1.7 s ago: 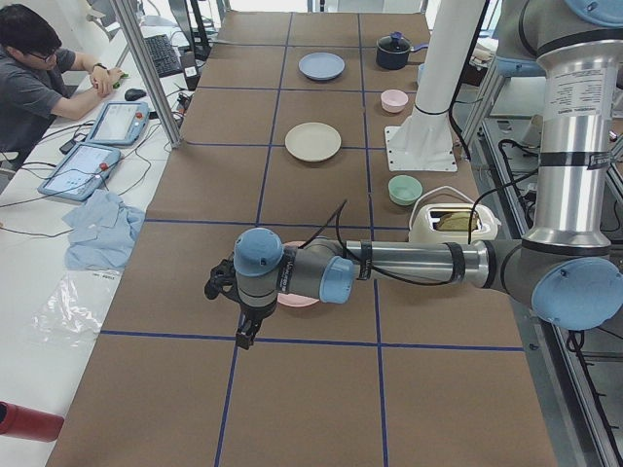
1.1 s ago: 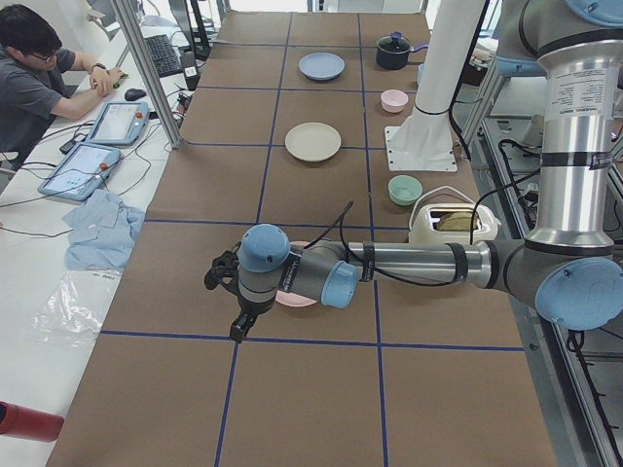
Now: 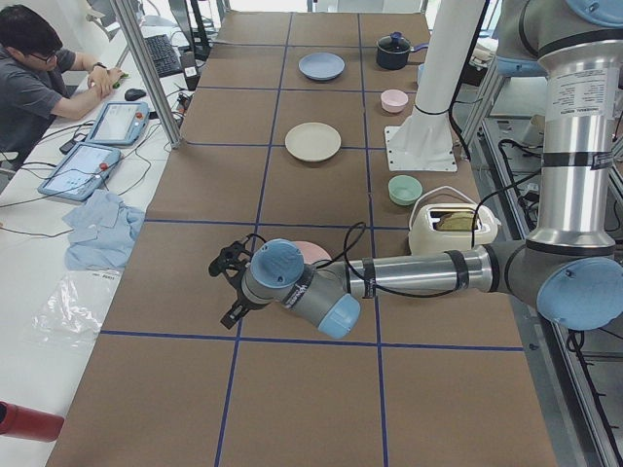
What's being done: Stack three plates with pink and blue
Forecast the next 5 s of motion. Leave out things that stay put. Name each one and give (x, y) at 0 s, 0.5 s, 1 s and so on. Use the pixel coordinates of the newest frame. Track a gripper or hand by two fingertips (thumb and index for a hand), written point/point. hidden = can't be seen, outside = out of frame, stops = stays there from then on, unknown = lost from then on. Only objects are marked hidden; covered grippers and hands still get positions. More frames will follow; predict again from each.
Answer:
pink plate: (298, 274) (298, 274) (298, 274) (298, 274) (298, 274) (298, 274) (300, 259) (301, 234) (295, 174) (297, 141) (307, 136)
robot's left gripper: (232, 318)/(257, 291) (205, 287)/(227, 258) (229, 298)/(251, 272) (258, 311)/(274, 285) (271, 316)/(285, 292) (280, 309)/(289, 292) (287, 294)/(288, 291) (276, 261)/(277, 260) (266, 195)/(266, 194) (288, 155)/(288, 154) (297, 151)/(297, 150)

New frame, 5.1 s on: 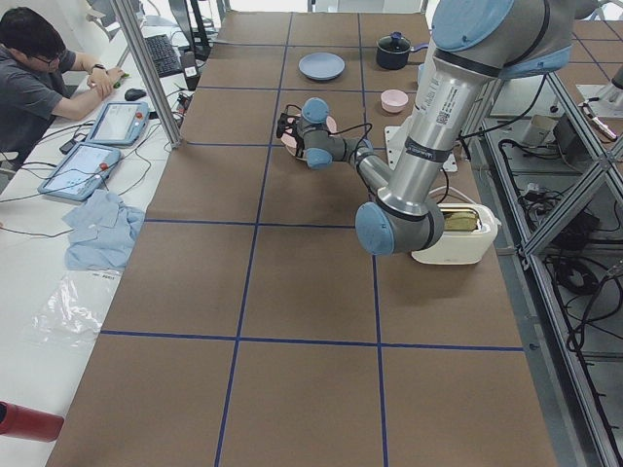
blue plate: (321, 66) (321, 66) (321, 66) (321, 66) (321, 66) (321, 66) (321, 66) (320, 67) (311, 70) (303, 74) (298, 96)
robot's left gripper: (298, 151)/(298, 150) (299, 155)/(301, 149) (287, 161)/(295, 142) (245, 168)/(262, 152) (199, 207)/(227, 194) (193, 227)/(224, 214) (194, 229)/(224, 215) (194, 229)/(225, 216) (195, 230)/(225, 216) (193, 248)/(223, 230) (207, 303)/(233, 278)
robot's right gripper: (314, 7)/outside (313, 7)/outside (313, 7)/(311, 0) (318, 17)/(318, 11) (322, 34)/(324, 28) (324, 54)/(325, 46) (326, 58)/(326, 54) (325, 58)/(325, 57) (321, 60)/(321, 60) (309, 63)/(309, 63) (301, 79)/(302, 79)

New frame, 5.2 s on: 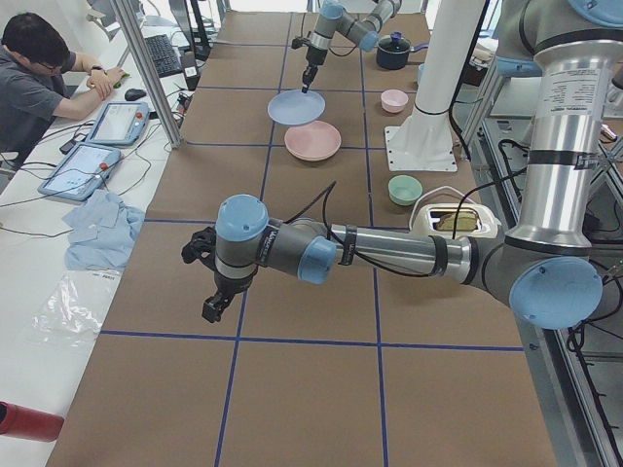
blue plate: (296, 107) (309, 124) (312, 132) (312, 138) stops
hand on the left: (92, 89)/(101, 97) (92, 89)/(101, 97) (86, 91)/(94, 98) (79, 94)/(87, 98) (73, 94)/(81, 97) stops
robot's left gripper: (217, 317)/(242, 290) (224, 324)/(247, 295) (223, 323)/(246, 294) (224, 325)/(246, 296) (244, 341)/(261, 308) (261, 342)/(275, 307) (267, 349)/(279, 314) (270, 352)/(282, 317) (272, 353)/(283, 318) (272, 353)/(284, 318) (275, 356)/(287, 321)
robot's right gripper: (305, 94)/(305, 94) (317, 110)/(317, 110) (317, 114)/(318, 112) (303, 103)/(308, 95) (283, 67)/(286, 57) (276, 35)/(274, 26) (291, 13)/(289, 5) (313, 10)/(312, 2) stops

